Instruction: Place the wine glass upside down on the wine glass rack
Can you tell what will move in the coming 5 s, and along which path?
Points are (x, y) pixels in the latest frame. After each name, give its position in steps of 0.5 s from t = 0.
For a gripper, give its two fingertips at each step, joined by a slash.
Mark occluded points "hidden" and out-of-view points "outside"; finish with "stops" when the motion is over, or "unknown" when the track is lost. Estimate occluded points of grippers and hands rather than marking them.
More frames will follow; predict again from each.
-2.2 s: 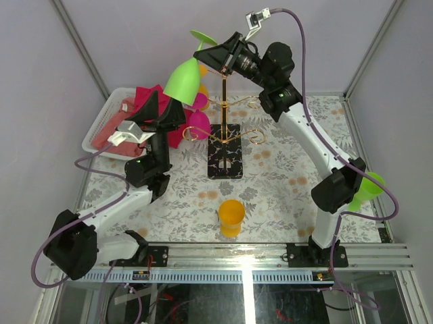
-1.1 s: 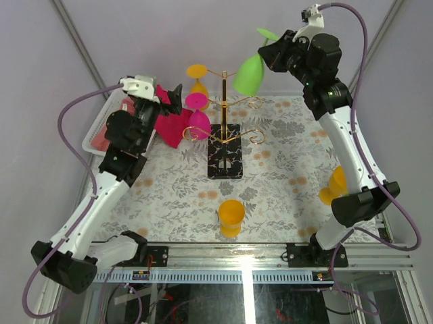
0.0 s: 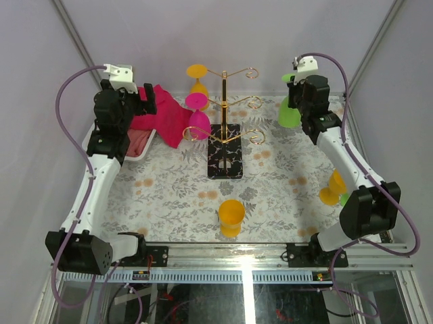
green wine glass: (290, 109) (278, 109) (264, 110) (265, 105) (259, 101) (252, 97) (246, 94) (244, 91) stops
robot's left gripper: (127, 90)/(154, 93) (128, 96)/(153, 97) (124, 98)/(149, 98) (119, 97)/(143, 98) (118, 98)/(142, 98) (118, 98)/(142, 98) (118, 99)/(141, 98) (117, 99)/(141, 99) (118, 99)/(141, 99) (125, 87)/(148, 89) (171, 52)/(192, 62)
robot's right gripper: (292, 90)/(292, 90) (279, 92)/(279, 92) (261, 93)/(262, 93) (265, 92)/(265, 92) (262, 86)/(262, 85) (253, 86)/(253, 85) (248, 81)/(248, 81) stops

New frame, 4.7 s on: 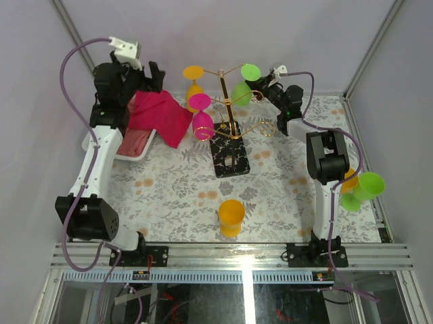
green wine glass: (243, 90) (244, 93) (246, 97) (255, 104) (262, 111) (262, 118) (255, 119) (249, 116) (250, 113) (255, 109) (259, 113)
robot's left gripper: (139, 64)/(163, 71) (186, 60)/(206, 70) (201, 61)/(220, 72) (196, 64)/(215, 76) (194, 68)/(213, 80) (191, 72)/(211, 84) stops
robot's right gripper: (247, 79)/(248, 79) (248, 82)/(248, 82) (249, 87)/(250, 86) (257, 91)/(258, 91) (266, 99)/(267, 99) (264, 106)/(265, 106) (257, 107)/(257, 107) (249, 104)/(249, 104) (250, 100)/(251, 99) (256, 96)/(257, 96) (259, 100)/(260, 99)

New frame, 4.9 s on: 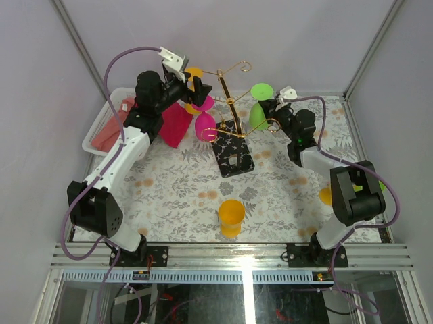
orange wine glass: (339, 183) (339, 183) (339, 183) (339, 183) (339, 183) (339, 183) (339, 183) (339, 183) (339, 183) (339, 183) (339, 168)
orange wine glass: (194, 94) (198, 92) (200, 92) (202, 91) stops
robot's left gripper: (191, 74)/(210, 85) (187, 74)/(208, 85) (179, 76)/(201, 86) (161, 81)/(185, 88) (158, 82)/(182, 87) (162, 99)/(184, 102) stops
robot's right gripper: (260, 100)/(261, 99) (256, 107)/(261, 104) (264, 114)/(285, 105) (284, 115)/(308, 111) (310, 106)/(337, 107) (311, 103)/(338, 103) (314, 118)/(340, 120) (325, 135)/(352, 140) (321, 155)/(343, 163) (318, 162)/(339, 169) (328, 168)/(329, 169)

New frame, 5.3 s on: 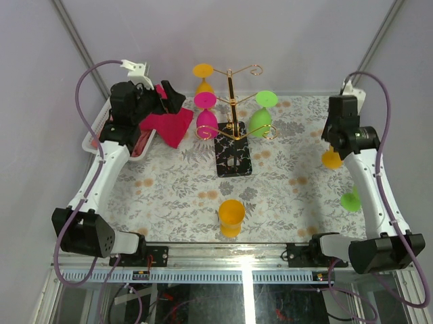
orange wine glass: (340, 143) (325, 66) (262, 60) (199, 55) (187, 63) (177, 71) (176, 74) (175, 77) (175, 79) (168, 76) (156, 86)
robot's left gripper: (162, 95)/(184, 96) (157, 81)/(170, 69) (164, 71)/(161, 50) (163, 69)/(157, 45) (170, 79)/(163, 57) (168, 77)/(164, 63) (167, 76)/(163, 66) (167, 76)/(164, 67) (164, 71)/(163, 70) (161, 62)/(160, 61) (145, 55)/(146, 54)
robot's right gripper: (334, 134)/(334, 134) (317, 64)/(317, 64) (239, 57)/(239, 57) (192, 67)/(192, 67) (175, 77)/(175, 77) (173, 86)/(173, 86) (172, 91)/(172, 91) (172, 95)/(172, 95) (172, 97)/(172, 97) (174, 106)/(180, 98) (191, 109)/(213, 88)

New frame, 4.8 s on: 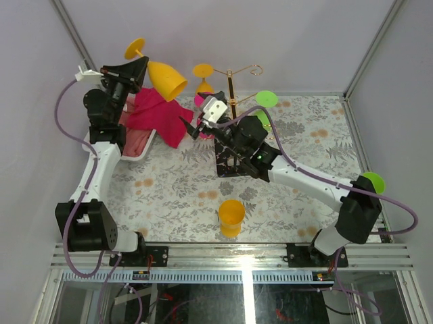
orange wine glass: (160, 74) (150, 100) (172, 149) (184, 157) (194, 160) (204, 163) (210, 158) (205, 152) (206, 153) stops
robot's left gripper: (145, 57)/(145, 56) (145, 77)/(146, 77) (179, 130)/(179, 131) (197, 153)/(198, 154) (205, 148)/(205, 148) (210, 148)/(211, 149) (213, 142)/(214, 143) (206, 136)/(207, 137) (204, 141)/(205, 142) (203, 137)/(216, 149) (191, 144)/(209, 160)
robot's right gripper: (180, 115)/(197, 94) (212, 81)/(239, 66) (236, 78)/(263, 68) (242, 78)/(269, 69) (243, 84)/(269, 73) (249, 84)/(275, 73) (250, 84)/(276, 73) (253, 84)/(279, 73) (253, 84)/(279, 73) (253, 84)/(279, 73) (259, 81)/(286, 73)

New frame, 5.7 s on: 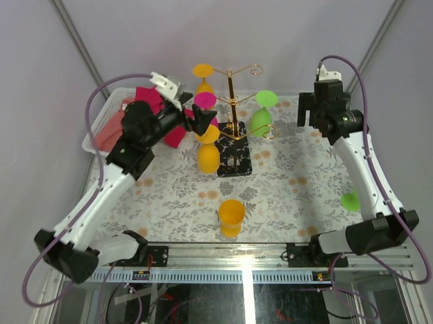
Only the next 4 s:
green wine glass: (365, 190) (365, 190) (365, 190) (365, 190) (365, 190) (367, 190) (387, 113) (339, 64) (289, 44)
robot's left gripper: (194, 95)/(217, 110) (199, 84)/(220, 96) (193, 91)/(214, 101) (182, 94)/(203, 101) (180, 93)/(201, 100) (179, 92)/(200, 99) (177, 53)/(198, 56) (178, 50)/(190, 39) (177, 52)/(181, 32)
robot's right gripper: (306, 118)/(334, 118) (329, 146)/(359, 152) (347, 158)/(374, 169) (350, 163)/(375, 173) (348, 179)/(361, 185) (359, 177)/(359, 177) (378, 107)/(378, 107) (333, 62)/(333, 62) (282, 50)/(282, 50)

